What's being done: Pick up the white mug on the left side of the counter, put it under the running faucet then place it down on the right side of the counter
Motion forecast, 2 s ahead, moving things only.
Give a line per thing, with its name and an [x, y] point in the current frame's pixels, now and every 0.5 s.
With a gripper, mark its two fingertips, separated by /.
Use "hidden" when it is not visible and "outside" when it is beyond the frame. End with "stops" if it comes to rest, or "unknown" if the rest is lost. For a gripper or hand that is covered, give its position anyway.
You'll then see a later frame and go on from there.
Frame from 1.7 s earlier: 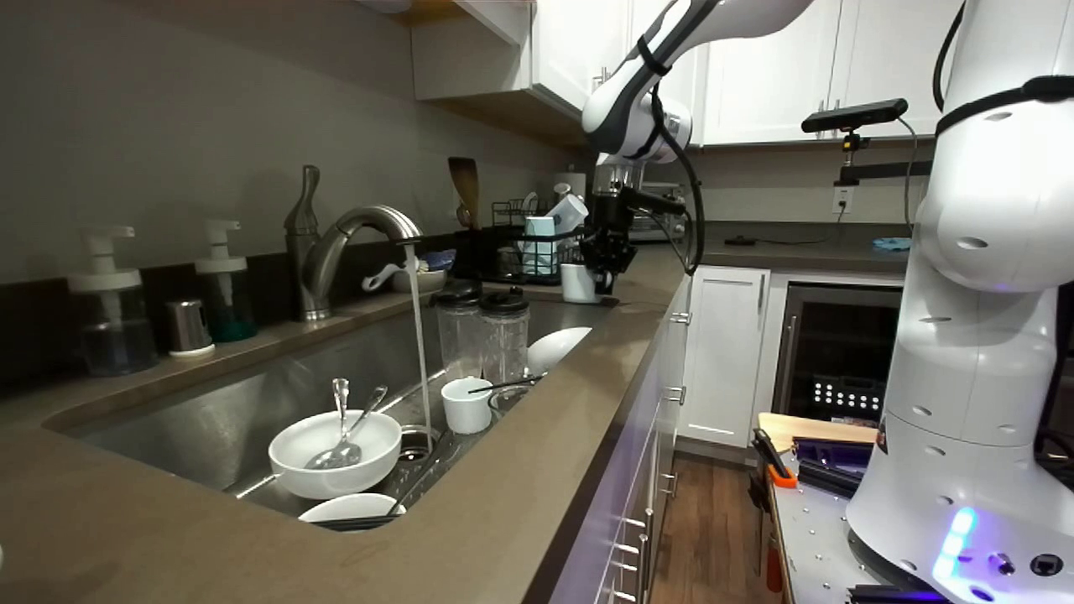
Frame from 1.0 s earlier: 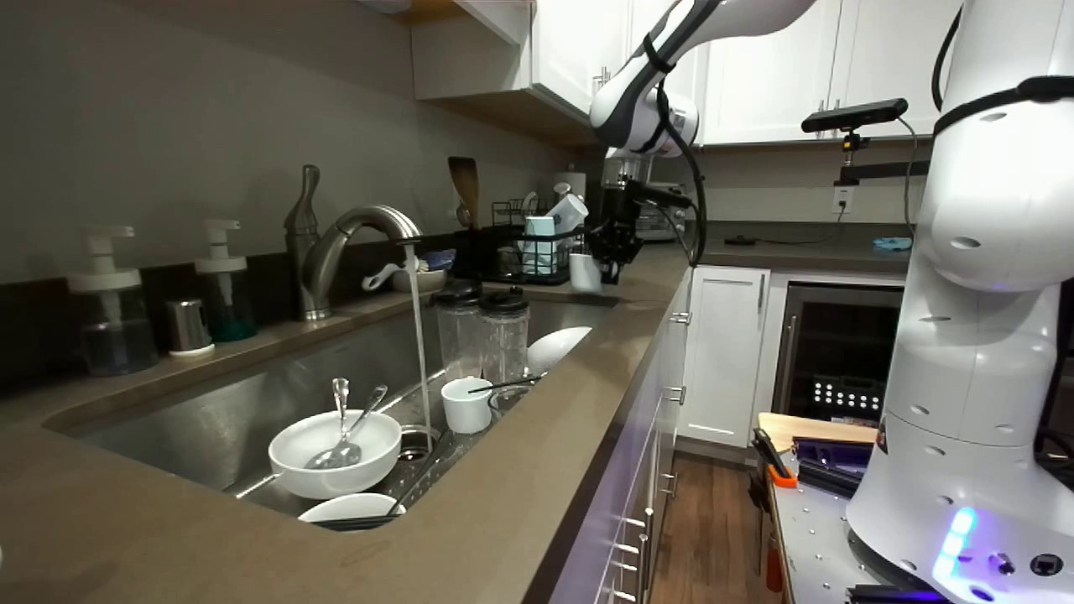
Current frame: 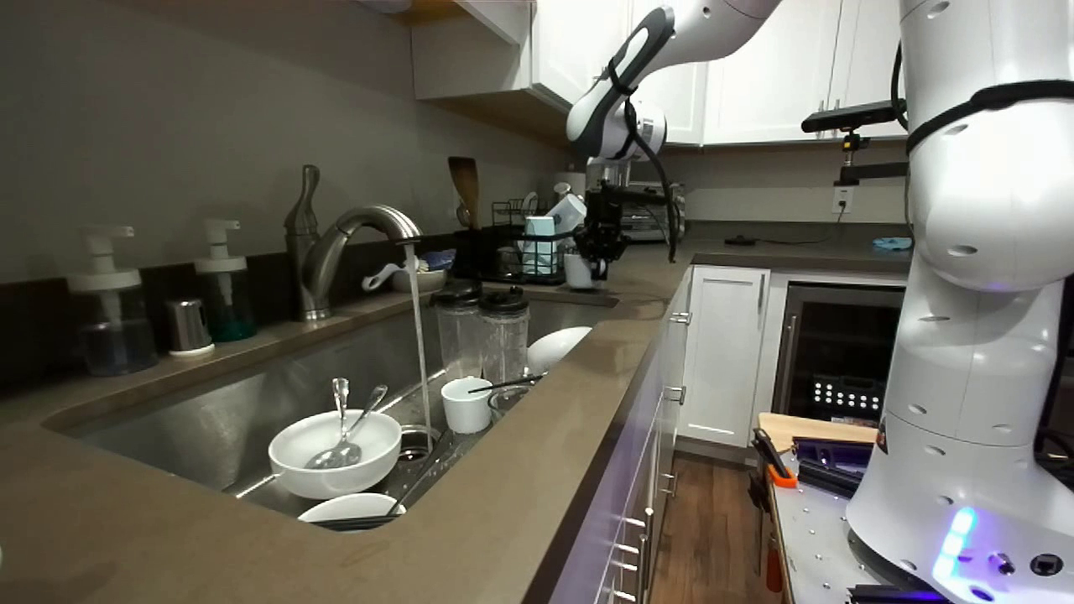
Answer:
gripper: [602, 281]/[597, 281] [602, 280]/[596, 280] [606, 280]/[596, 280] [611, 282]/[597, 283] [632, 283]/[602, 284]

